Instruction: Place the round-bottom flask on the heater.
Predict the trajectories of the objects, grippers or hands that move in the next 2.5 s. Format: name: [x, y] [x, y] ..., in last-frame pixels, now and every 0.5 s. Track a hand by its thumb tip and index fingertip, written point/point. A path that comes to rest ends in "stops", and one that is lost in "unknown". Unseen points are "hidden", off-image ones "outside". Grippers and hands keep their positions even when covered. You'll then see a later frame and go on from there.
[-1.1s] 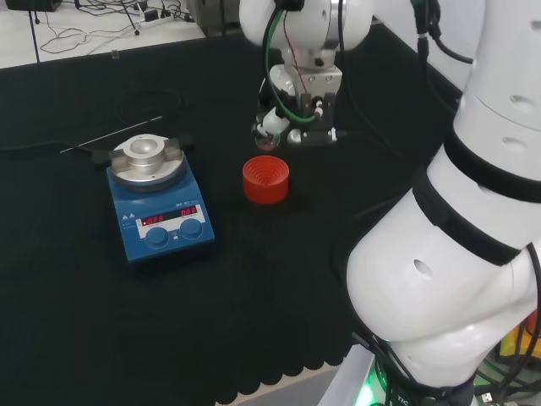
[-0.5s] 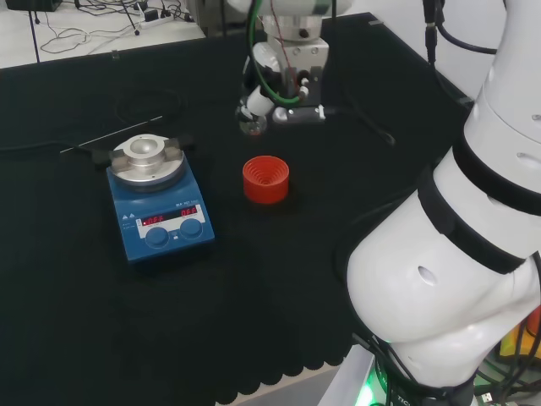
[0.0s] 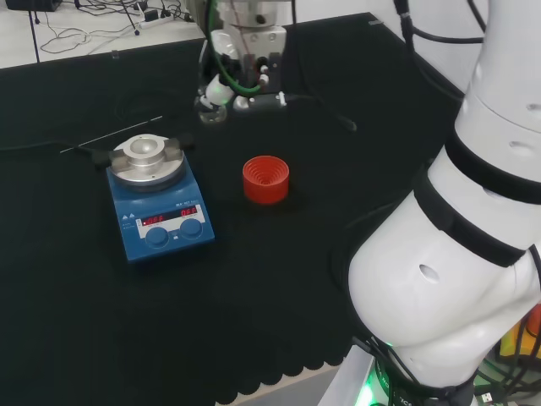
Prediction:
round-bottom glass flask: [212, 110] [176, 116] [149, 127] [142, 141] stops
robot hand: [203, 106]/[208, 96] [167, 112]/[171, 102] [139, 122]/[144, 112] [133, 134]/[137, 124] [136, 135]/[139, 126] [137, 131]/[142, 125]

